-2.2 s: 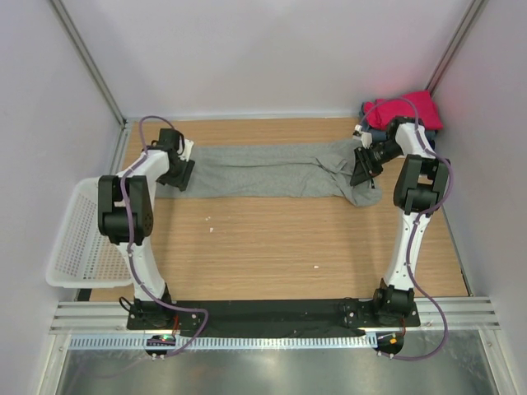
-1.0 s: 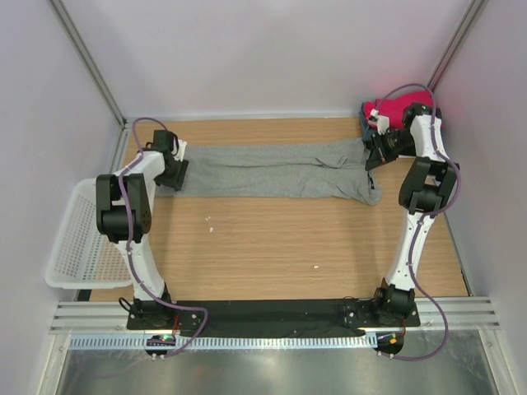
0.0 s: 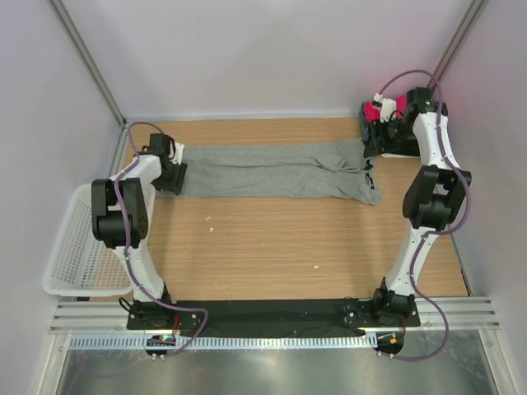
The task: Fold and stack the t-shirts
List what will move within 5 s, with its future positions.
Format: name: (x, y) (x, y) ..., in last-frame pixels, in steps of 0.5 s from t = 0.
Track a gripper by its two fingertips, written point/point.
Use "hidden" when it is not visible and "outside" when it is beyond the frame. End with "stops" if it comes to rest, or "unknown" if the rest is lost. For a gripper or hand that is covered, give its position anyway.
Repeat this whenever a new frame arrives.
robot's left gripper: (162, 190)/(178, 193) (167, 194)/(183, 197) (168, 194)/(183, 197) stops
robot's right gripper: (363, 157)/(373, 155) (332, 163)/(340, 162) (328, 166)/(336, 165) (324, 172)/(327, 171) (329, 167)/(329, 167) (313, 145)/(317, 143) (321, 147)/(332, 142) (325, 156)/(336, 151) (333, 163)/(343, 158) (334, 165)/(344, 159) (332, 155)/(342, 149)

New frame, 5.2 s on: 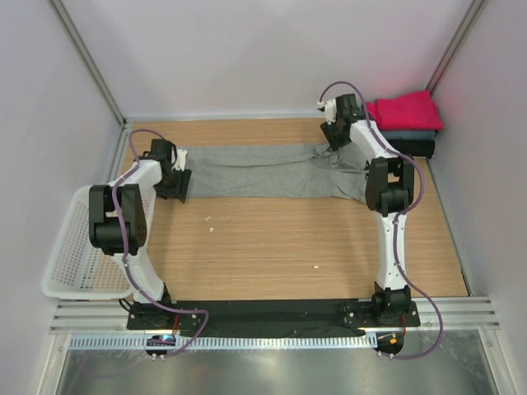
robot's right gripper: (333, 149)/(343, 143) (338, 147)/(349, 142) (347, 148)/(358, 145) (343, 159)/(352, 159) (346, 151)/(355, 151) (344, 151)/(353, 152) (341, 161)/(347, 162) (344, 161)/(345, 161) (355, 143)/(356, 143) (355, 144)/(360, 143) (351, 143)/(357, 142)

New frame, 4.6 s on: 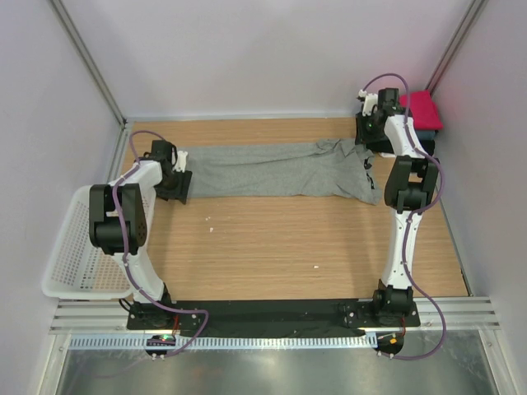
robot's left gripper: (170, 200)/(185, 202) (170, 201)/(186, 203) (170, 201)/(186, 203) (170, 201)/(186, 203) (169, 196)/(184, 199) (181, 189)/(196, 192) (180, 189)/(195, 194) (173, 188)/(188, 195) (175, 190)/(189, 196) (172, 214)/(187, 221) (172, 198)/(189, 205)
robot's right gripper: (355, 143)/(360, 143) (349, 143)/(354, 142) (353, 141)/(353, 141) (355, 137)/(361, 135) (358, 125)/(369, 122) (333, 174)/(342, 173) (330, 176)/(339, 176) (333, 181)/(342, 180) (335, 173)/(344, 172) (337, 162)/(346, 160) (341, 162)/(352, 160)

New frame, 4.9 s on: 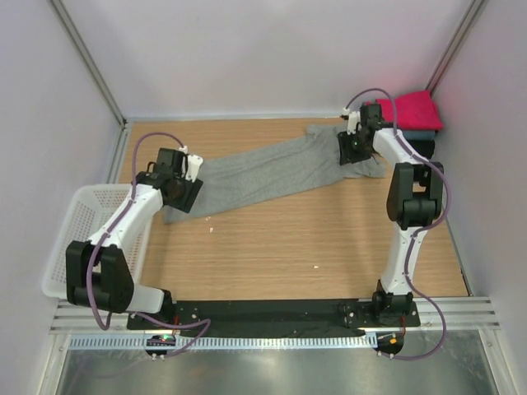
grey t-shirt: (271, 172) (271, 172) (271, 172) (269, 174) (266, 177) (264, 182) stops
robot's left gripper: (172, 200)/(188, 207) (175, 195)/(190, 202) (175, 185)/(190, 192) (171, 198)/(186, 205) (181, 209)/(195, 218) (184, 216)/(197, 227) (193, 223)/(203, 236) (196, 209)/(208, 223) (195, 247)/(203, 261) (196, 260)/(202, 272) (198, 264)/(201, 269)
robot's right gripper: (341, 164)/(351, 162) (339, 146)/(349, 146) (335, 154)/(345, 154) (332, 149)/(342, 148) (324, 144)/(334, 143) (317, 143)/(330, 142) (314, 141)/(329, 139) (321, 132)/(338, 129) (322, 145)/(339, 143) stops

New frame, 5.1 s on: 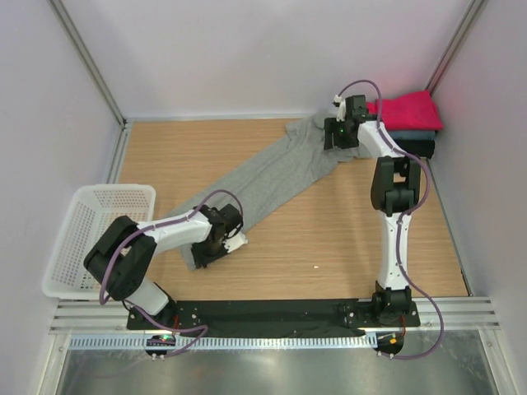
grey t-shirt: (263, 186) (265, 191) (267, 197) (270, 204) (270, 207) stops
robot's left gripper: (199, 265)/(199, 267) (212, 271)/(212, 271) (231, 292)/(231, 292) (257, 299)/(257, 299) (280, 283)/(279, 298) (257, 175)/(269, 190) (265, 150)/(278, 156) (273, 149)/(286, 151) (271, 150)/(284, 150) (259, 147)/(273, 147) (256, 149)/(269, 148)
robot's right gripper: (325, 149)/(341, 148) (322, 146)/(338, 145) (311, 146)/(328, 143) (305, 142)/(323, 139) (313, 136)/(333, 133) (327, 147)/(345, 149) (298, 202)/(313, 195) (262, 237)/(272, 226) (262, 245)/(272, 233) (267, 244)/(278, 232) (278, 242)/(289, 231)

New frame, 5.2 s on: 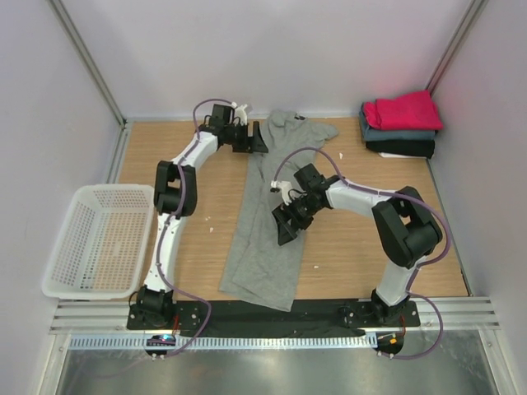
grey t-shirt: (274, 209) (278, 211) (278, 211) (278, 211) (280, 211) (289, 211) stops
robot's left gripper: (254, 151)/(268, 150) (240, 137)/(259, 142) (249, 211)/(266, 219) (269, 238)/(284, 251) (279, 257)/(294, 270) (298, 263)/(312, 278) (284, 231)/(299, 250) (241, 244)/(258, 240) (236, 262)/(249, 253) (241, 275)/(254, 265) (256, 285)/(267, 279)
robot's right gripper: (280, 243)/(292, 232) (286, 206)/(300, 195) (281, 164)/(297, 159) (283, 157)/(299, 154) (285, 151)/(300, 149) (283, 143)/(299, 141) (319, 143)/(341, 143) (313, 189)/(330, 195) (316, 256)/(334, 272) (324, 275)/(346, 289) (320, 286)/(340, 297)

